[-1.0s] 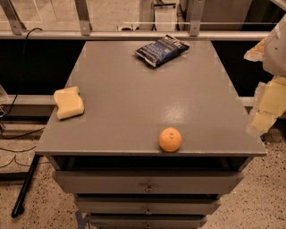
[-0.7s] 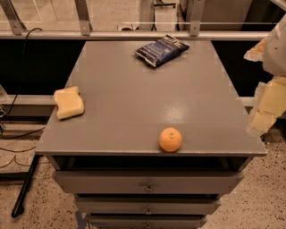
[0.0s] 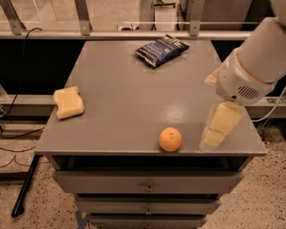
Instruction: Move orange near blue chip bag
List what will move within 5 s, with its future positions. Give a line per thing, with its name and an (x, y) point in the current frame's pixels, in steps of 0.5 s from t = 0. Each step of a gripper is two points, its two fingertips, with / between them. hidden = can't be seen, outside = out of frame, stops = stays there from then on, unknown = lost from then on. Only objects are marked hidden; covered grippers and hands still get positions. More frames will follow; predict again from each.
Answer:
orange: (170, 140) (170, 140) (170, 140) (170, 139) (171, 137) (182, 125) (194, 112) (193, 103) (193, 85) (190, 69) (186, 61)
robot gripper: (205, 148)/(206, 81) (187, 162)/(189, 95) (173, 174)/(177, 106) (165, 164)/(169, 117) (163, 149)/(164, 127) (174, 137)/(176, 115) (186, 125)/(186, 103) (185, 115)/(186, 95) (184, 95)/(187, 76) (182, 78)/(185, 62) (178, 69)/(182, 55)

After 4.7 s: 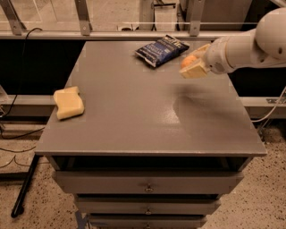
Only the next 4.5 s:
orange: (189, 64) (185, 60) (180, 56) (177, 54) (177, 56) (181, 56) (186, 53) (187, 51) (189, 51) (193, 51)
robot gripper: (181, 72)/(185, 58) (176, 68)/(181, 54) (171, 63)/(177, 50) (167, 60)/(175, 47) (165, 61)/(175, 45) (162, 65)/(180, 40) (164, 68)/(189, 38) (170, 69)/(196, 38) (184, 71)/(212, 38) (205, 75)/(236, 37)

